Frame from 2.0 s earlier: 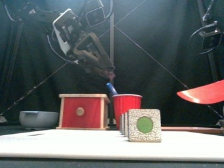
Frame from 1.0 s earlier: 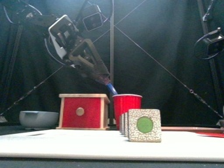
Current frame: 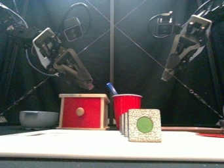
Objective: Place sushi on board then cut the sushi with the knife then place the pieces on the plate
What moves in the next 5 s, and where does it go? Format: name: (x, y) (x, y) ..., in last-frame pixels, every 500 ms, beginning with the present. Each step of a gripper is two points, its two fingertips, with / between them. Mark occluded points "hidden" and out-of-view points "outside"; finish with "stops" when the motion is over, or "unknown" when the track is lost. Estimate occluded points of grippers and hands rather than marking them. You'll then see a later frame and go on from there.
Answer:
sushi piece with red dot: (128, 124) (128, 124) (128, 124) (128, 124) hidden (161, 117) (161, 119) (162, 122) (162, 124) stops
robot's left gripper: (86, 80)/(83, 70) (81, 86)/(77, 78) (80, 87)/(76, 80) (78, 89)/(74, 81) stops
robot's right gripper: (170, 60)/(166, 73) (143, 83)/(141, 90) (130, 101)/(130, 105) (130, 111)/(131, 114) (145, 94)/(146, 98) (159, 102)/(162, 104) (159, 116)/(165, 118) (145, 82)/(148, 89) (138, 86)/(137, 95) (135, 94)/(135, 101) (134, 107)/(134, 113)

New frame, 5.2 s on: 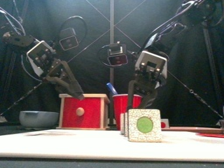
sushi piece with green dot: (131, 124) hidden (175, 116) (177, 123) stops
sushi piece with red dot: (137, 125) (137, 125) (137, 125) (137, 125) (137, 125) (137, 125) (137, 125) (140, 118) (153, 94) (186, 107) (197, 121)
robot's right gripper: (133, 110)/(133, 113) (156, 99)/(157, 103) (172, 108)/(176, 109) (175, 120)/(180, 120) (161, 86)/(164, 91) (150, 80)/(147, 91) (141, 88)/(138, 99) (143, 113)/(140, 116) (154, 88)/(154, 93) (185, 102)/(187, 104) (194, 113)/(199, 114)

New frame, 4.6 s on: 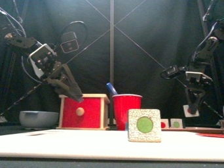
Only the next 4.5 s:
sushi piece with red dot: (191, 111) (198, 124) stops
sushi piece with green dot: (145, 126) (145, 126) (145, 126) (145, 126) (145, 126) (144, 125) (150, 108) (166, 103) (180, 116) (183, 124)
robot's left gripper: (76, 92)/(74, 85) (76, 93)/(74, 85) (76, 93)/(74, 85) (77, 93)/(75, 86) (77, 93)/(75, 87) (76, 94)/(74, 88) (75, 95)/(73, 88) stops
robot's right gripper: (189, 105)/(192, 107) (193, 113)/(198, 114) (169, 86)/(172, 93) (159, 55)/(154, 74) (149, 69)/(145, 88) (148, 87)/(145, 105) (153, 101)/(149, 109) (165, 91)/(167, 94) (177, 111)/(181, 111) (180, 120)/(186, 119)

